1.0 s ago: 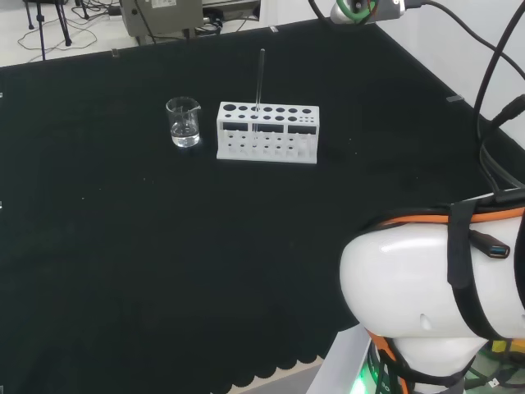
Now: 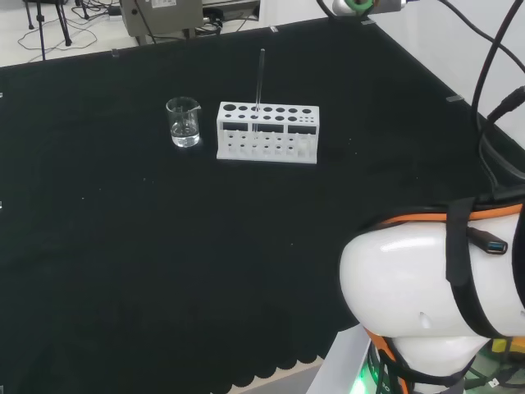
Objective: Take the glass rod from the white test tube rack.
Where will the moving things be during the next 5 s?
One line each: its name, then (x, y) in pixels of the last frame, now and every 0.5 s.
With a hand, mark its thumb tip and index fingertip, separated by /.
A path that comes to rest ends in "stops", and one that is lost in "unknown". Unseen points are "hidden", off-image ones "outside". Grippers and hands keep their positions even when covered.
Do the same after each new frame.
white robot hand: outside outside outside outside outside (249, 12)/(256, 2) (249, 28)/(254, 15) (249, 44)/(251, 29) (249, 53)/(251, 38) (249, 59)/(253, 44) (247, 63)/(250, 49)

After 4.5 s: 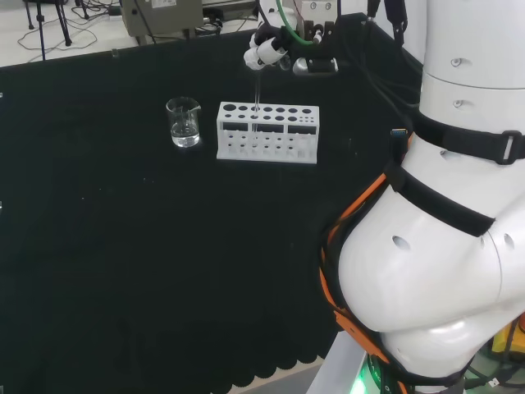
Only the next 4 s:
clear glass rod: (258, 98) (256, 98) (253, 98) (252, 96) (252, 93) (252, 89) (256, 77) (261, 64) (249, 54)
white robot hand: (249, 59)/(253, 44) (247, 63)/(250, 49) (245, 67)/(247, 55) (243, 65)/(245, 54) (241, 58)/(245, 50) (239, 51)/(244, 46) (243, 32)/(249, 31) (247, 14)/(254, 16) (242, 4)/(249, 6)

